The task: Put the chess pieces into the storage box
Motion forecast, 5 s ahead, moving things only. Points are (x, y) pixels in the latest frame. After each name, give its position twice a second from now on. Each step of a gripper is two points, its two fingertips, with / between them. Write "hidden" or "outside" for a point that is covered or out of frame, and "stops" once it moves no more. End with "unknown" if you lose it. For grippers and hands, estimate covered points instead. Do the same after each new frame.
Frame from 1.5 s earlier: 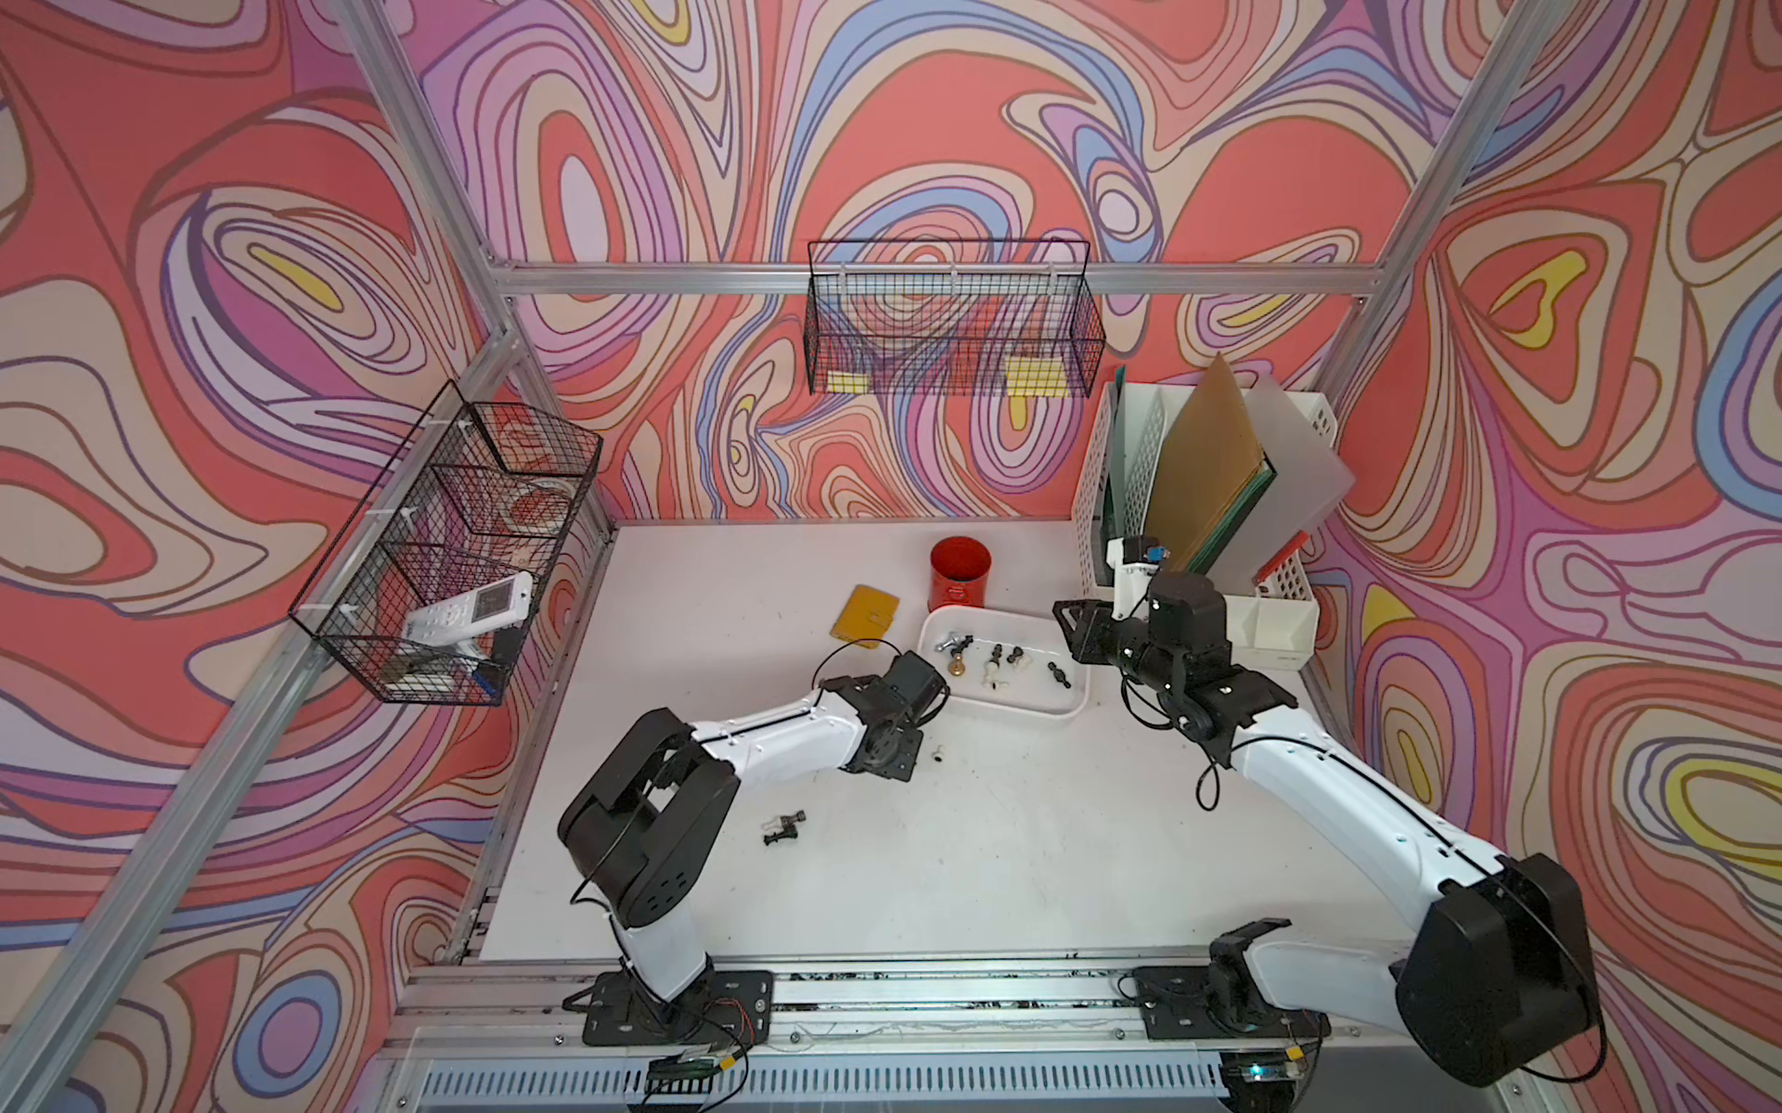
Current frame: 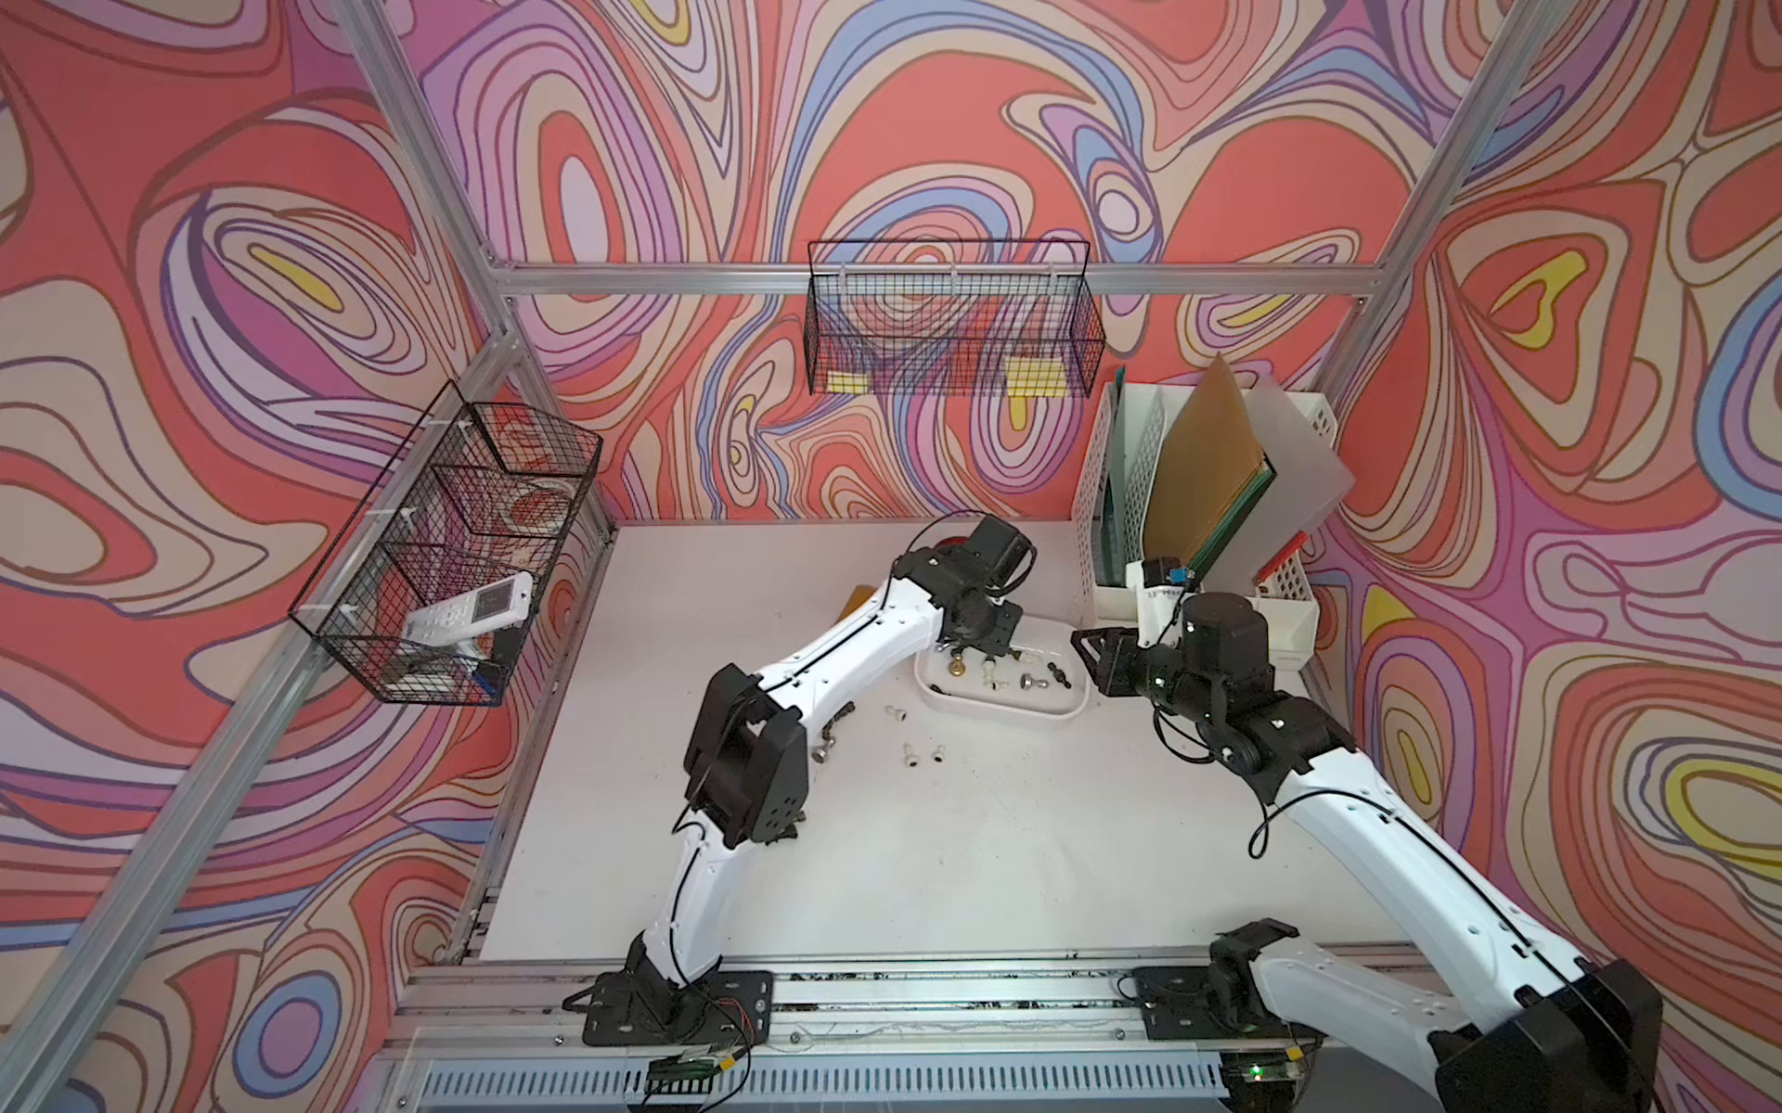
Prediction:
small silver chess piece: (938, 757) (938, 757) (938, 757) hidden hidden hidden hidden hidden (1005, 668) stops
robot's left gripper: (981, 626)/(1000, 634) (863, 691)/(885, 699) (783, 755)/(808, 760) (784, 754)/(809, 759) (787, 750)/(812, 755) (807, 748)/(831, 753) (835, 748)/(859, 752) (867, 751)/(890, 754) (898, 737)/(921, 739) (910, 749)/(933, 752) (902, 755)/(925, 759)
robot's right gripper: (1073, 636)/(1087, 637) (951, 739)/(968, 732) (928, 737)/(947, 732) (934, 748)/(952, 743) (935, 761)/(950, 756) (938, 757)/(945, 755) (966, 680)/(973, 678) (1017, 651)/(1030, 651) (1043, 610)/(1058, 611) (1047, 626)/(1063, 626) (1050, 625)/(1067, 625)

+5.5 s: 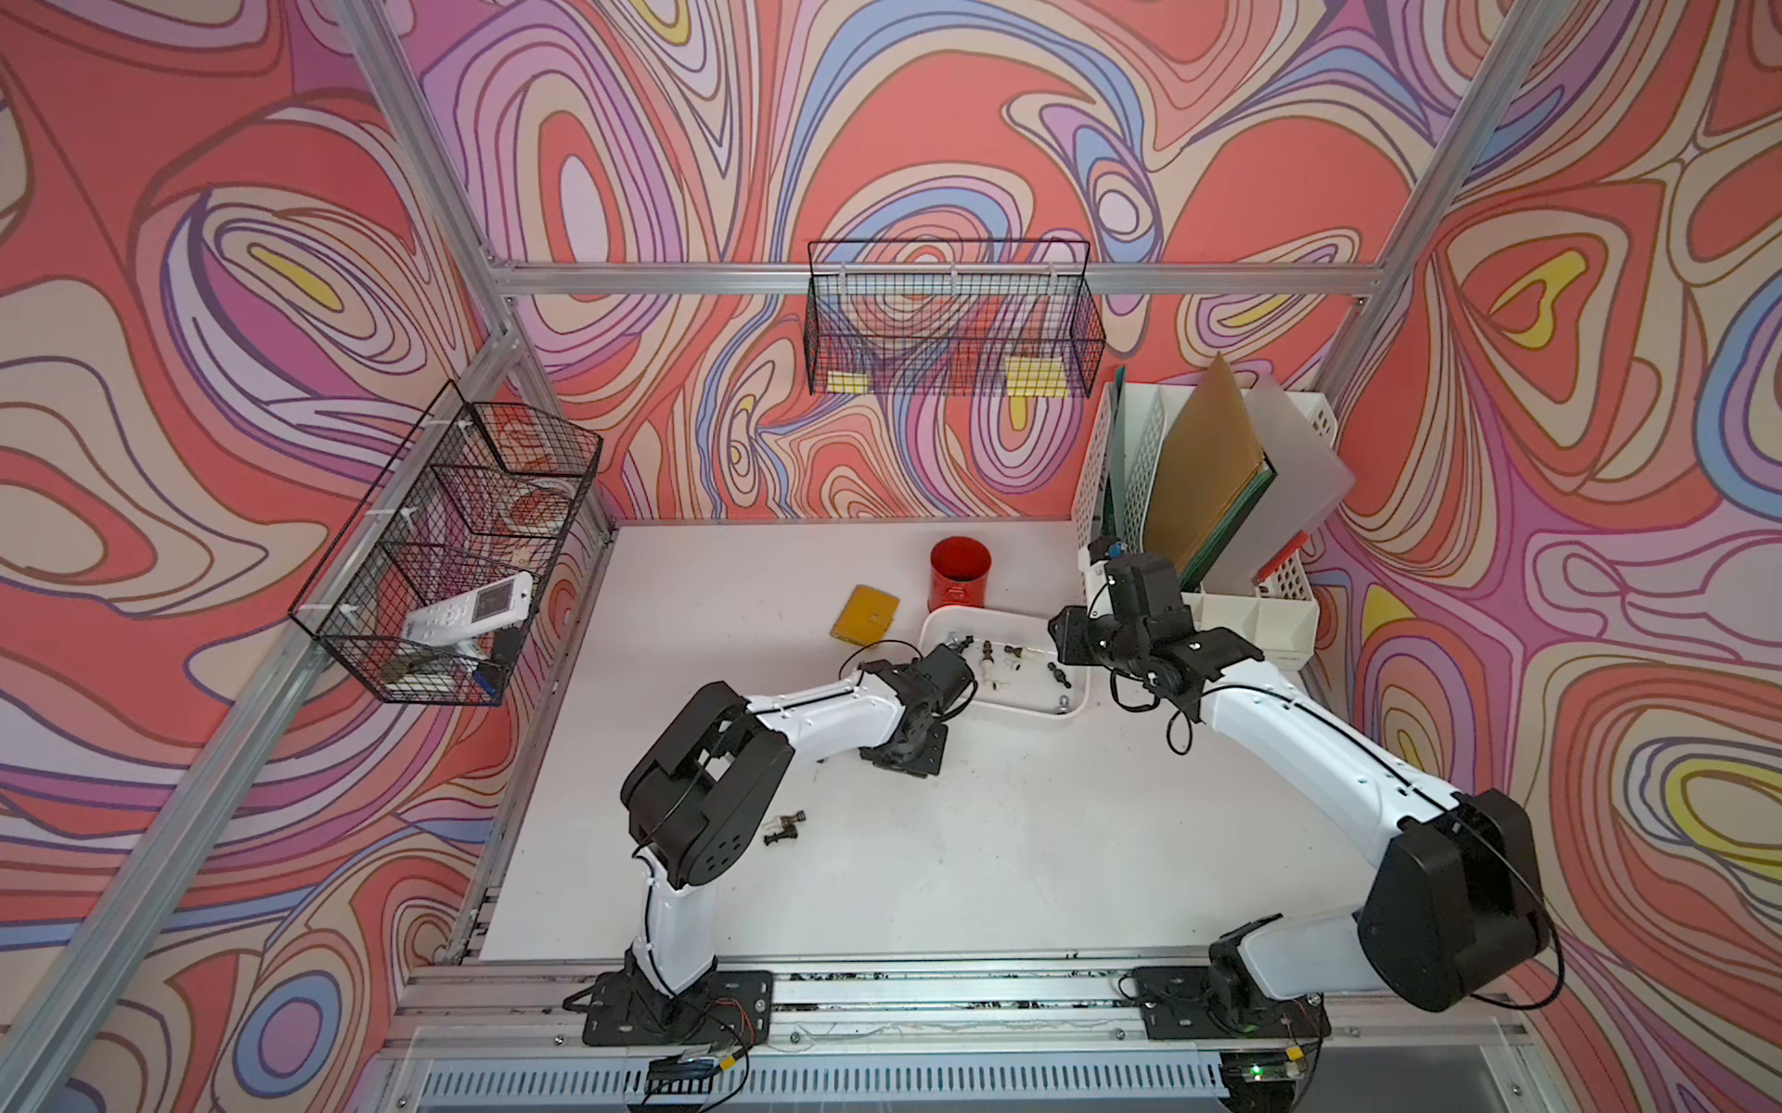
robot's left gripper: (899, 759)/(917, 763) (896, 760)/(909, 764) (951, 685)/(965, 689) (1025, 658)/(1037, 662) (1024, 654)/(1047, 662) (921, 653)/(946, 661) (774, 757)/(802, 758) (762, 764)/(790, 764) stops
robot's right gripper: (1051, 625)/(1067, 626) (1052, 625)/(1068, 625) (1070, 621)/(1087, 621) (1088, 626)/(1105, 627) (1091, 624)/(1109, 625) (992, 622)/(1008, 618) (890, 662)/(904, 656) (888, 696)/(902, 689) (888, 716)/(899, 709) stops

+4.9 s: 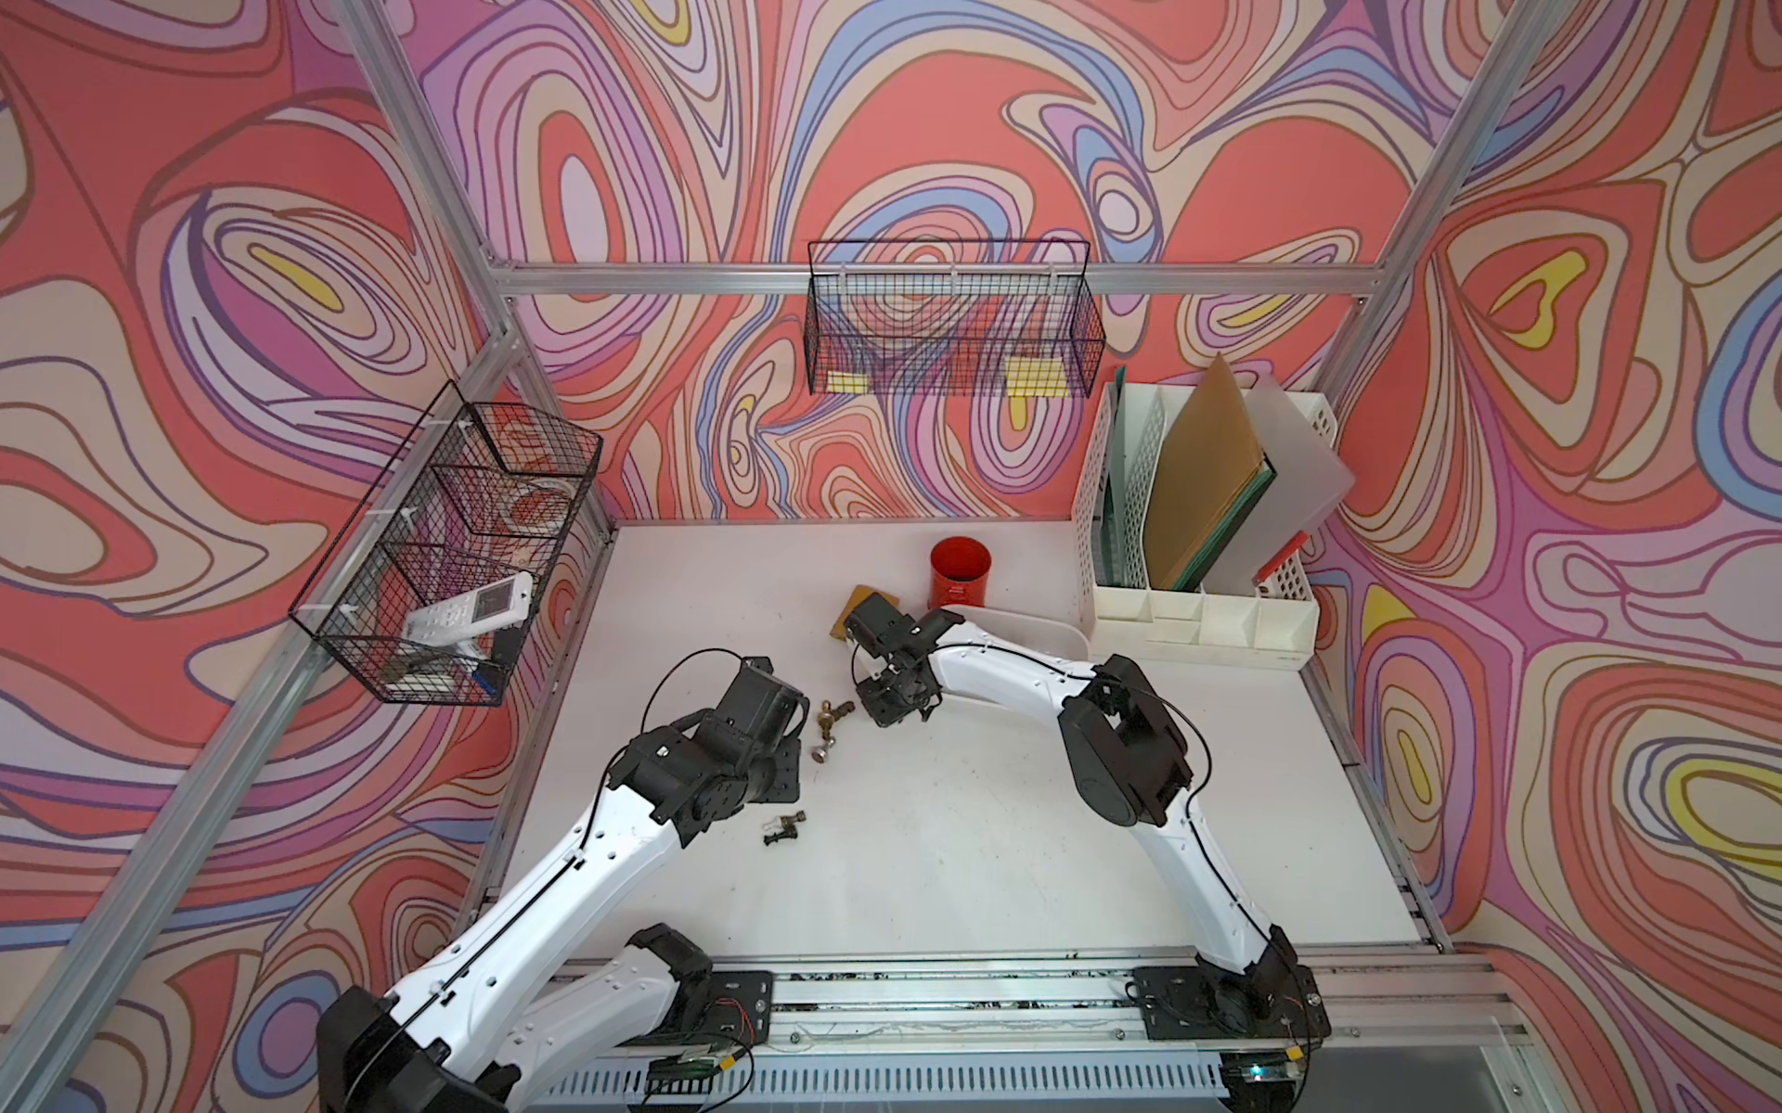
robot's left gripper: (758, 763)/(786, 763) (756, 762)/(784, 761) (757, 761)/(785, 761) (784, 755)/(811, 754) (803, 751)/(828, 752) (813, 751)/(837, 755) (816, 753)/(839, 758) (820, 749)/(842, 754) (824, 756)/(841, 760) (841, 735)/(858, 738) (962, 647)/(979, 650)
robot's right gripper: (884, 710)/(889, 707) (889, 716)/(898, 711) (886, 714)/(891, 711) (943, 631)/(947, 630) (1032, 622)/(1037, 622) (1024, 615)/(1038, 615) (1029, 613)/(1042, 614) (1029, 611)/(1042, 611) (1029, 611)/(1042, 611) (1035, 601)/(1048, 602) (1062, 598)/(1077, 598)

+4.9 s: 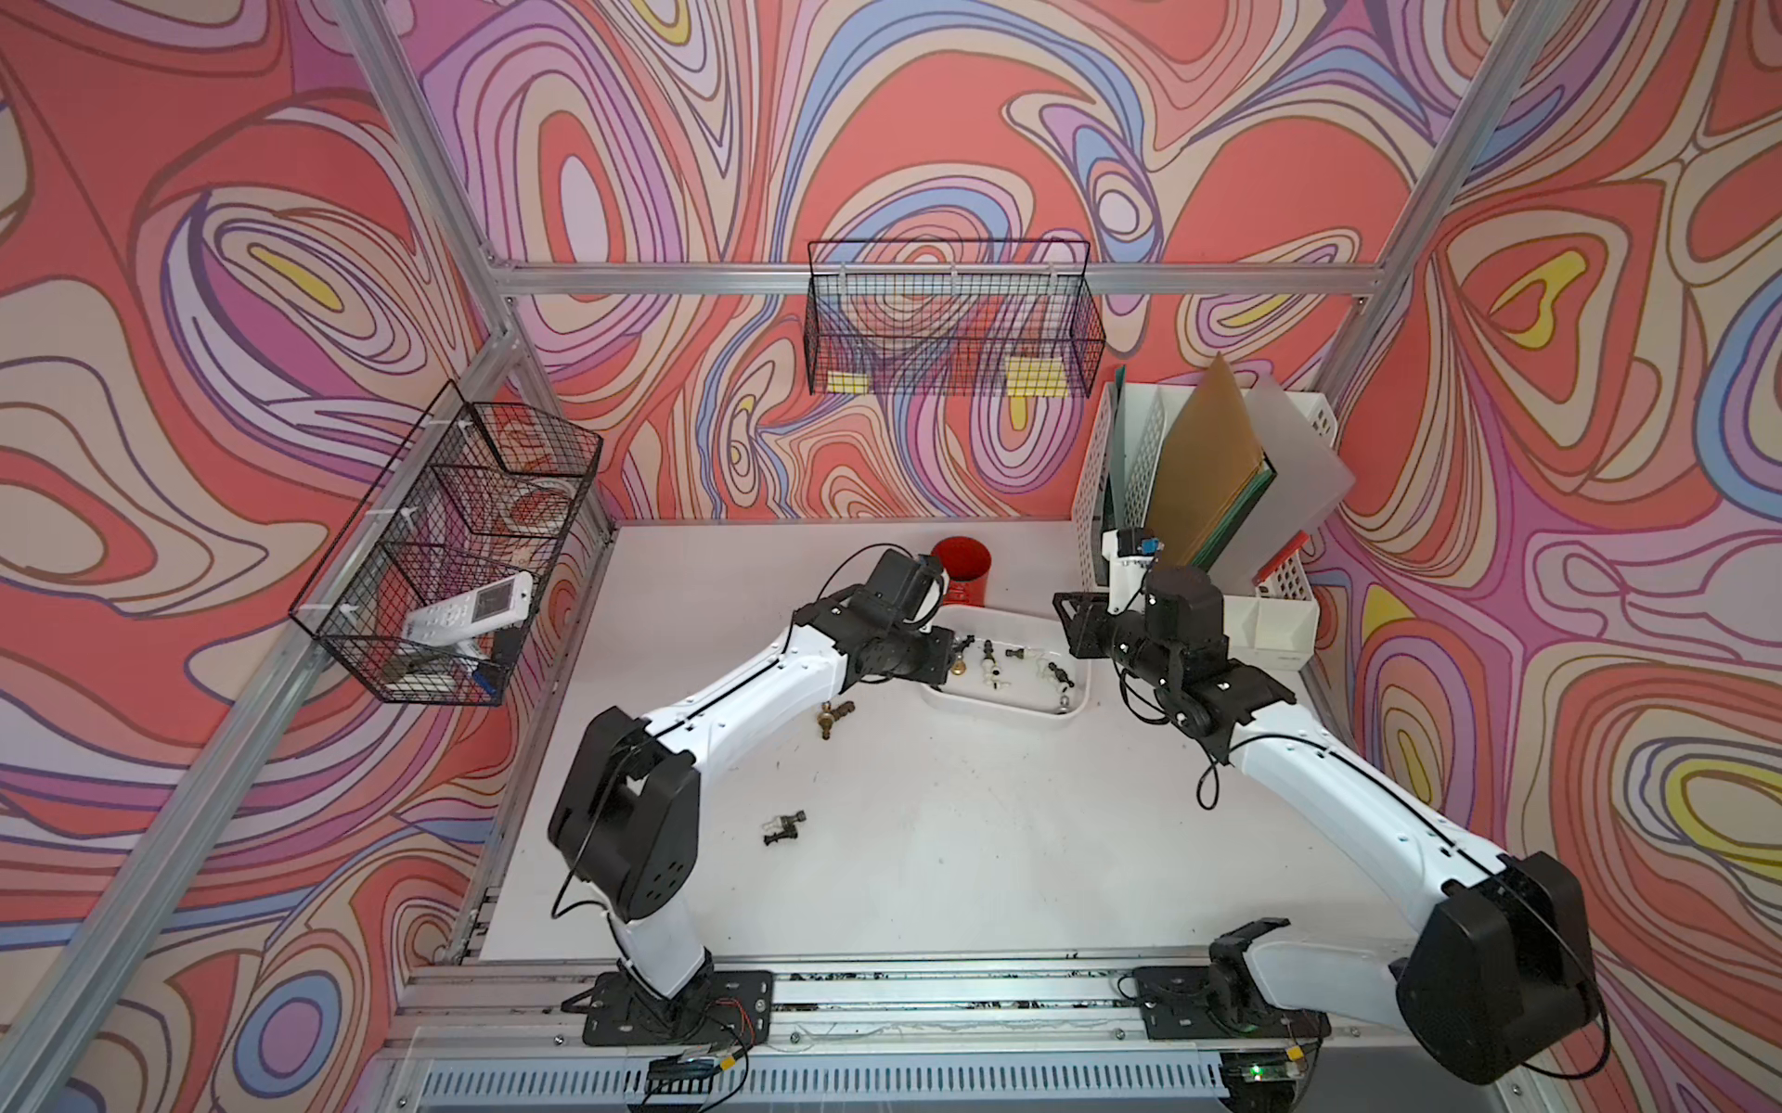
dark brown chess piece: (844, 710) hidden (844, 710) hidden (844, 710) hidden hidden hidden (854, 751) stops
robot's left gripper: (937, 658)/(954, 661) (1010, 663)/(1026, 667) (994, 648)/(1020, 656) (877, 707)/(906, 712) (809, 740)/(838, 740) (819, 737)/(843, 738) (823, 734)/(838, 735) (827, 769)/(833, 769) stops
robot's right gripper: (1056, 597)/(1070, 598) (1071, 599)/(1087, 600) (1057, 604)/(1072, 603) (936, 668)/(948, 660) (880, 657)/(892, 653) (878, 660)/(891, 658) (873, 659)/(885, 656) (856, 677)/(871, 675) (840, 701)/(858, 701) (830, 717)/(848, 719) (829, 735)/(843, 738)

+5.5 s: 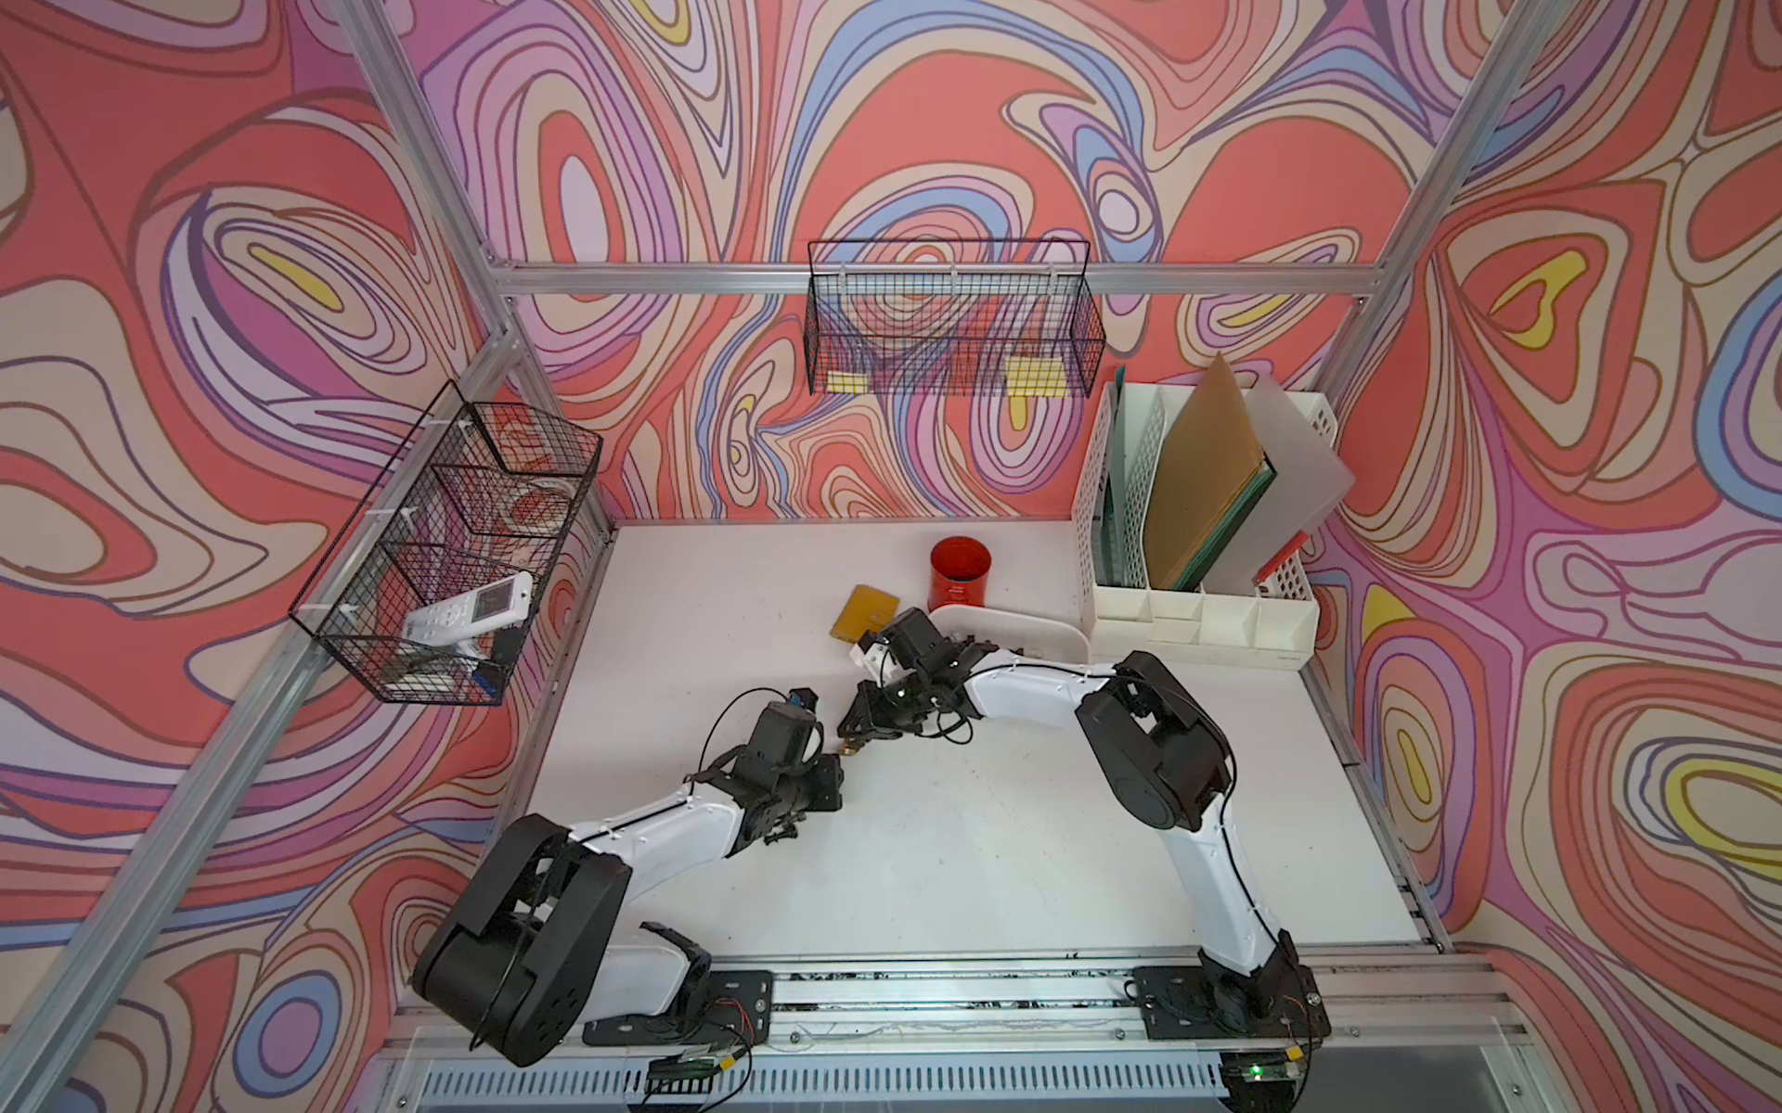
robot's left gripper: (834, 777)/(840, 777) (829, 781)/(835, 781) (827, 742)/(833, 741) (889, 664)/(896, 664) (998, 656)/(1008, 658) (966, 659)/(988, 663) (861, 724)/(886, 728) (845, 720)/(867, 721) (843, 726)/(861, 726) stops
robot's right gripper: (840, 732)/(844, 733) (844, 707)/(849, 707) (844, 711)/(858, 711) (956, 624)/(974, 624) (1075, 629)/(1096, 630) (1055, 636)/(1074, 636) (946, 683)/(961, 676) (899, 697)/(912, 690) (884, 693)/(896, 686) stops

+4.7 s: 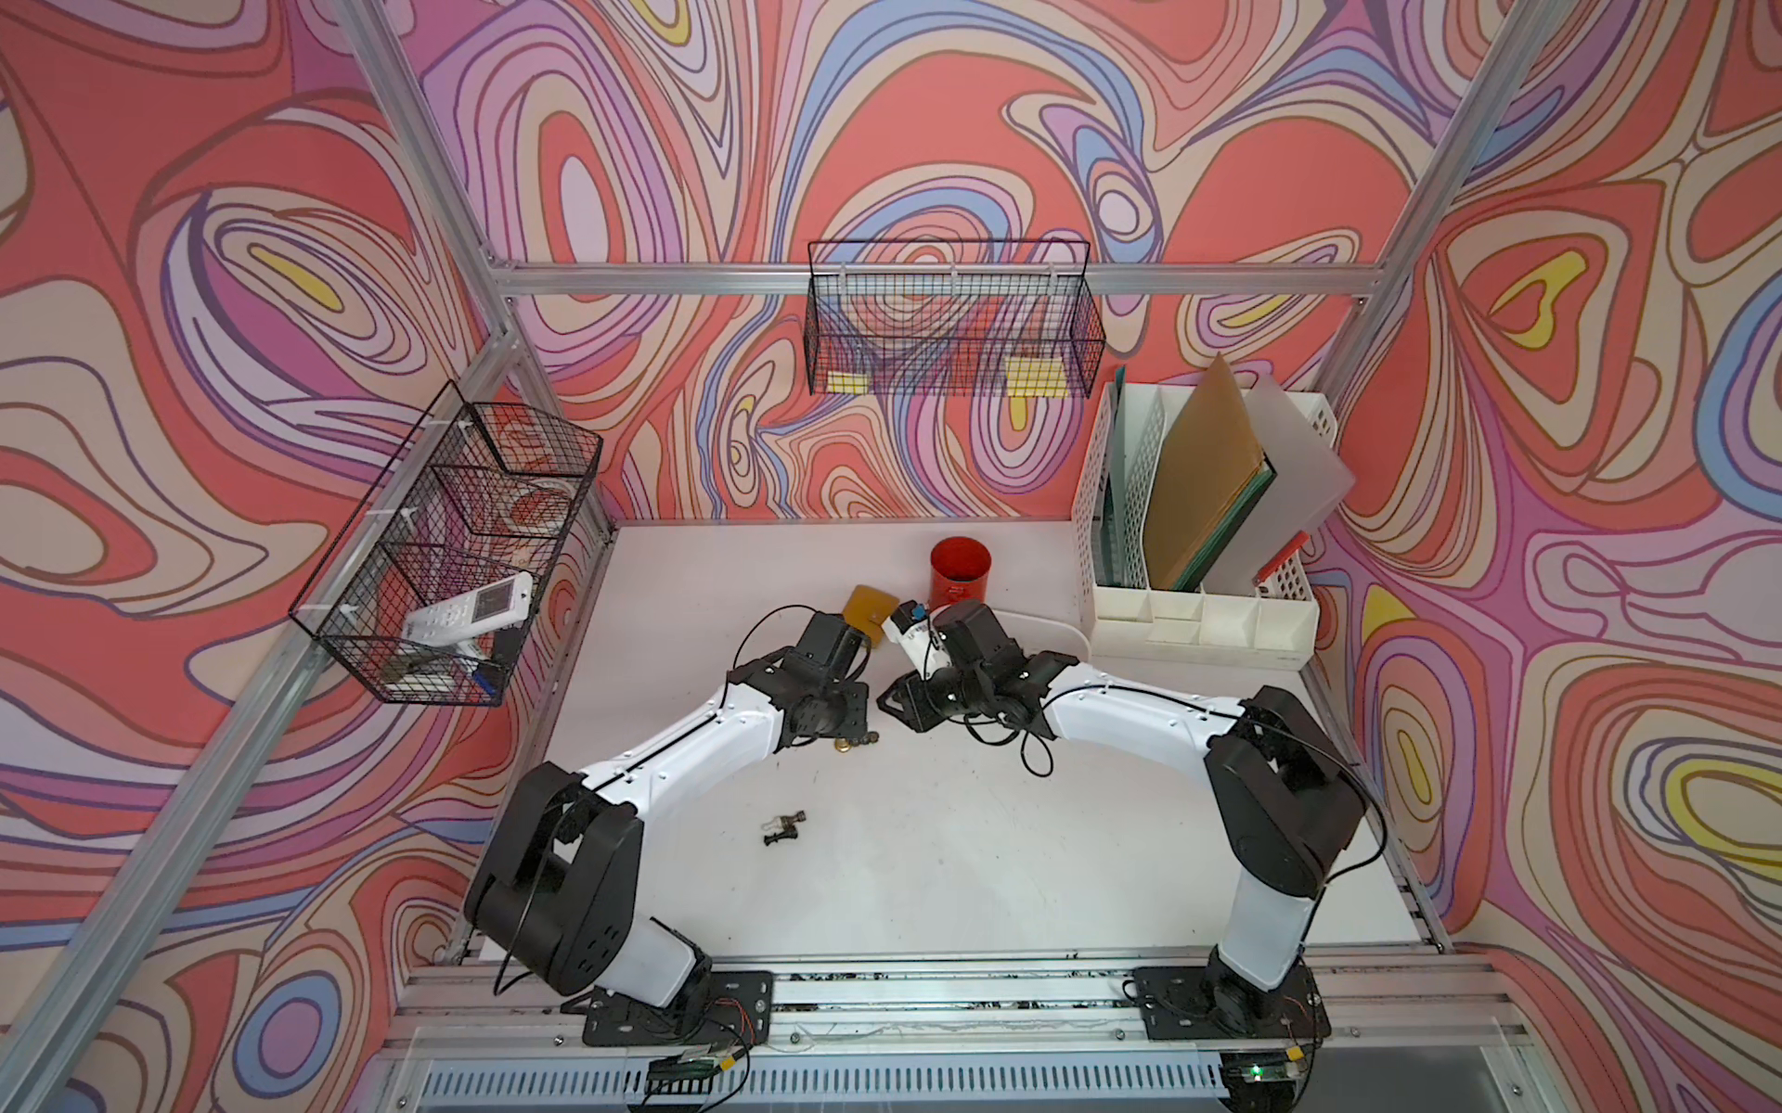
dark brown chess piece: (863, 737) (863, 737) (863, 737) hidden hidden (916, 693) (916, 693) (916, 693) (916, 693) hidden hidden
robot's left gripper: (837, 713)/(855, 713) (834, 733)/(848, 733) (835, 734)/(842, 734) (840, 726)/(848, 726) (837, 687)/(845, 686) (916, 625)/(924, 625) (985, 631)/(993, 631) (1000, 648)/(1019, 650) (903, 627)/(927, 630) (750, 721)/(775, 720) (739, 738)/(764, 737)
robot's right gripper: (878, 703)/(890, 697) (877, 704)/(889, 698) (862, 724)/(874, 718) (857, 739)/(868, 733) (858, 696)/(871, 690) (984, 634)/(1001, 632) (1068, 618)/(1089, 618) (1065, 626)/(1086, 625) (945, 665)/(962, 657) (862, 693)/(879, 683) (888, 698)/(910, 687)

